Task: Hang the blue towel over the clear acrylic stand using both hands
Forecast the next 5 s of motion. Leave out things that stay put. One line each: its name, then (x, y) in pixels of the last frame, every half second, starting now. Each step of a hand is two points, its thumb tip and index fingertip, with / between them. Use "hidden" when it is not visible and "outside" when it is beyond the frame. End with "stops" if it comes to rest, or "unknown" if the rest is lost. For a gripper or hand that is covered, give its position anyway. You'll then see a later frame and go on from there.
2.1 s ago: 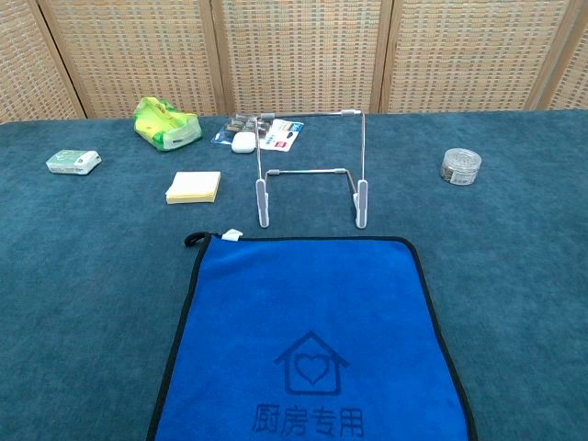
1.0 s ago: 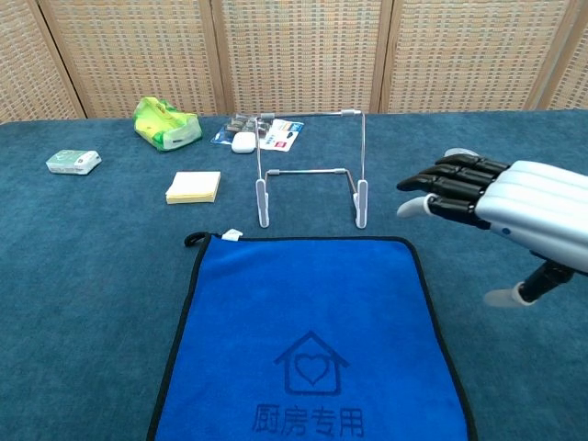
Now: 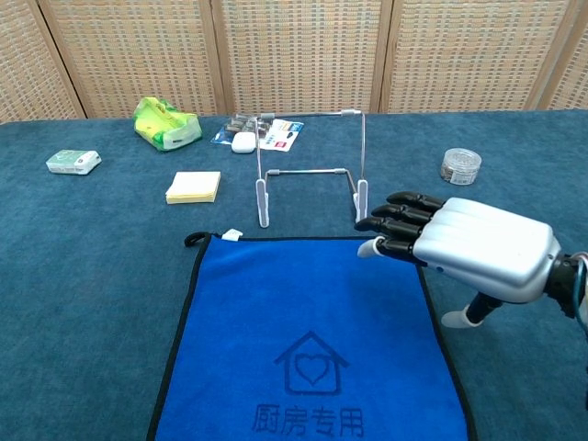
left robot hand: outside outside outside outside outside outside (81, 309)/(146, 205) (111, 316)/(176, 216) (155, 327)/(222, 234) (168, 334)/(238, 247) (189, 336)/(259, 251)
right robot hand: (442, 320)/(358, 254) (441, 329)/(355, 265) (442, 332)/(353, 271) (423, 327)/(350, 284) (406, 313)/(365, 297) (394, 297)/(373, 299) (396, 289)/(375, 292) (397, 284)/(376, 287) (397, 284)/(377, 287) (397, 284)/(376, 286) (400, 278)/(379, 280)

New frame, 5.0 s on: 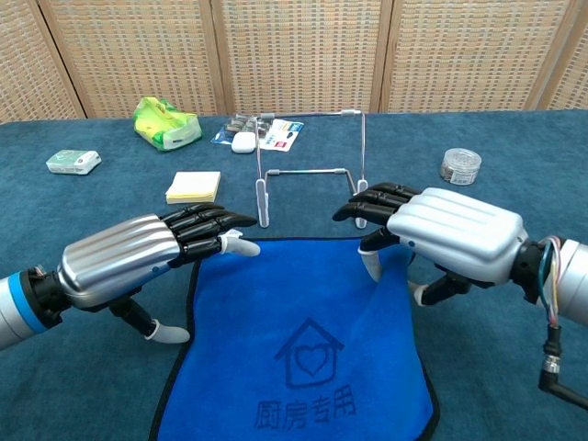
blue towel: (302, 335) (307, 334) (312, 334) (317, 331) (317, 323) (312, 293) (311, 247) (311, 191) (314, 134) (314, 84) (313, 80)
left robot hand: (189, 336)/(259, 251) (201, 326)/(256, 273) (209, 312)/(249, 285) (211, 304)/(236, 295) (209, 286)/(223, 286) (205, 242)/(221, 243) (204, 190)/(221, 190) (208, 131)/(225, 130) (218, 73)/(232, 71) (227, 21)/(239, 19) (228, 23)/(238, 21)
right robot hand: (400, 278)/(379, 280) (406, 278)/(385, 279) (413, 276)/(391, 277) (419, 272)/(397, 273) (422, 264)/(399, 263) (414, 227)/(390, 225) (400, 166)/(376, 168) (395, 100)/(371, 98) (390, 32)/(370, 28) (386, 2)/(368, 0) (386, 9)/(369, 7)

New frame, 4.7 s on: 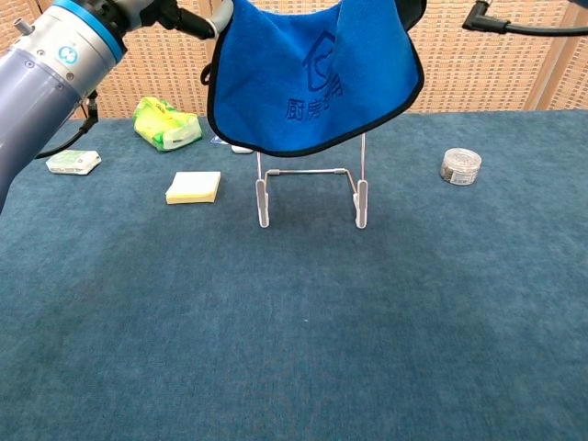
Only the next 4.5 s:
blue towel: (313, 66) (313, 90) (312, 117) (309, 127) (309, 131) (311, 135) (314, 139) (308, 147) stops
left robot hand: (231, 3)/(242, 0) (226, 36)/(236, 34) (221, 76)/(231, 75) (213, 93)/(224, 92) (212, 103)/(223, 101) (212, 111)/(223, 109) (207, 103)/(232, 65) (192, 88)/(221, 38) (155, 90)/(171, 12) outside
right robot hand: (385, 0)/(367, 0) (386, 15)/(370, 11) (387, 54)/(372, 50) (385, 65)/(370, 61) (386, 70)/(372, 66) (391, 74)/(373, 72) (401, 86)/(364, 38) (425, 117)/(389, 37) (499, 101)/(472, 8) outside

